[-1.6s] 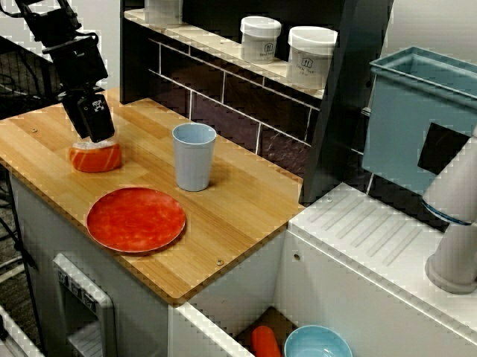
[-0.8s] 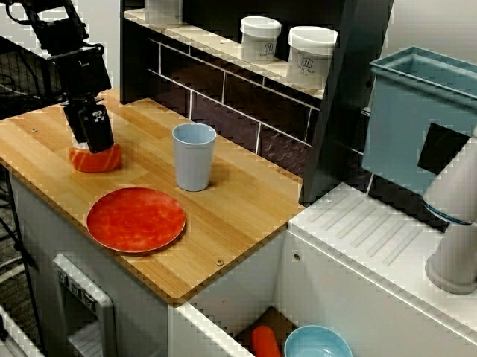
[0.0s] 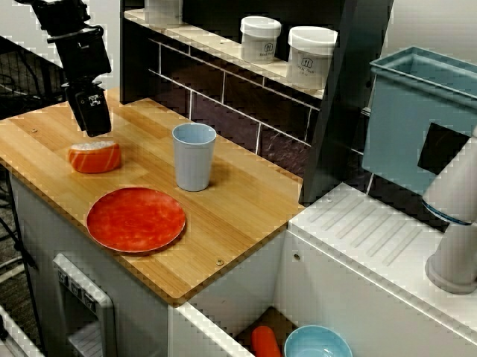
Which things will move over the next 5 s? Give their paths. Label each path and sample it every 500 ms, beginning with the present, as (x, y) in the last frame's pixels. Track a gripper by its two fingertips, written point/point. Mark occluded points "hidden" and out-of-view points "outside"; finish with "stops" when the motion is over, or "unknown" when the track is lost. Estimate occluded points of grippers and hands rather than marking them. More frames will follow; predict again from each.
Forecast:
salmon sushi toy: (95, 157) (95, 157) (95, 157) (95, 157) (97, 155) (97, 164) stops
black robot gripper: (100, 133)/(89, 126) (100, 136)/(90, 129) (99, 140)/(90, 131) (100, 142)/(91, 133) (105, 139)/(95, 130) (106, 145)/(96, 137) (103, 146)/(94, 138) (101, 147)/(92, 139) stops

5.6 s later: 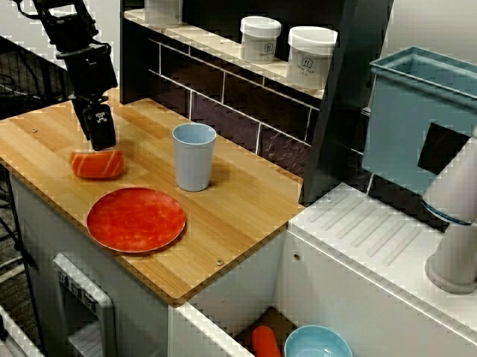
salmon sushi toy: (97, 163) (86, 172) stops
black robot gripper: (104, 147)/(95, 137) (106, 151)/(97, 142) (106, 144)/(95, 136) (103, 141)/(93, 134) (107, 134)/(96, 128) (105, 134)/(95, 127) (100, 138)/(91, 130) (109, 137)/(96, 130) (118, 138)/(98, 134) (128, 139)/(101, 138) (133, 139)/(101, 138)

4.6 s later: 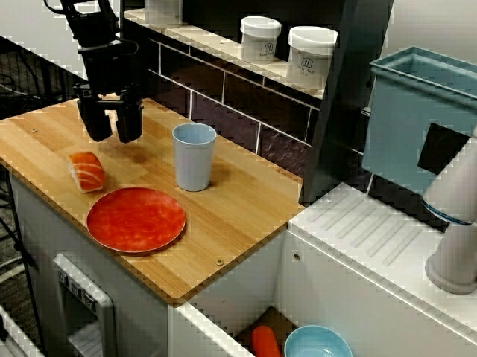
black robot gripper: (130, 139)/(101, 138) (134, 139)/(101, 138) (134, 139)/(102, 138) (128, 139)/(102, 136) (123, 139)/(103, 134) (119, 139)/(104, 132) (116, 136)/(108, 127) (114, 133)/(112, 123) (112, 133)/(114, 123) (107, 134)/(116, 123) (99, 133)/(117, 123)

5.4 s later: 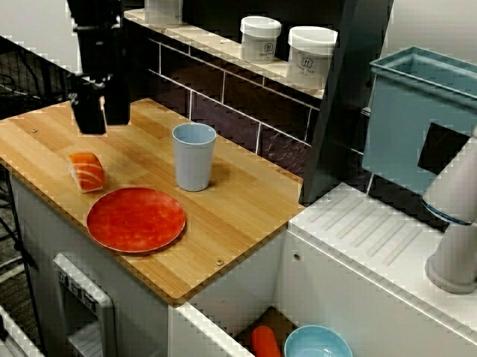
salmon sushi toy: (86, 172) (86, 172) (86, 172) (86, 172) (86, 172) (87, 172) (89, 171) (95, 167) (98, 164) (98, 159) (100, 150)
black robot gripper: (92, 133)/(118, 123) (82, 144)/(111, 130) (71, 152)/(102, 136) (66, 155)/(98, 139) (66, 160)/(96, 144) (72, 162)/(100, 145) (72, 168)/(100, 151) (75, 171)/(101, 152) (77, 178)/(101, 155) (79, 177)/(101, 154) (83, 166)/(102, 144)

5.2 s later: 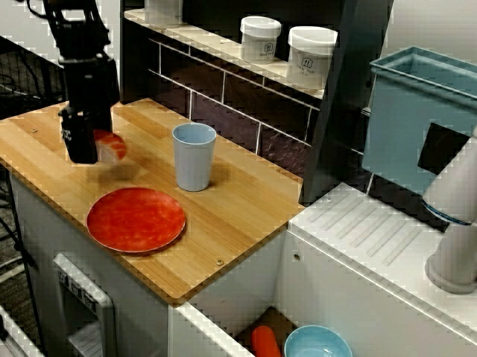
salmon sushi toy: (101, 147) (111, 143) (124, 150) (129, 169) (135, 192) (139, 203) stops
black robot gripper: (84, 162)/(102, 141) (94, 160)/(113, 137) (107, 168)/(124, 144) (112, 187)/(131, 162) (117, 206)/(136, 179) (121, 202)/(139, 178) (120, 187)/(136, 167) (120, 178)/(135, 160) (130, 170)/(139, 150) (143, 153)/(147, 134) (157, 146)/(161, 126)

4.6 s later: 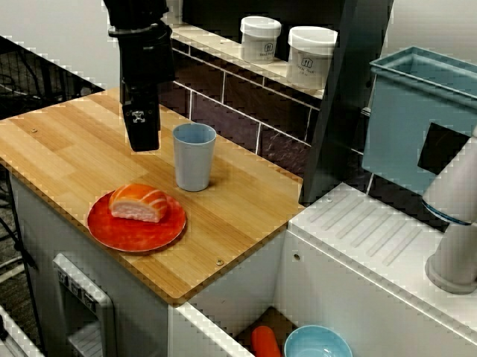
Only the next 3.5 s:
black robot gripper: (145, 150)/(149, 130) (160, 147)/(165, 128) (176, 157)/(183, 136) (194, 169)/(203, 148) (212, 181)/(224, 159) (221, 199)/(231, 177) (230, 201)/(238, 178) (230, 202)/(238, 180)

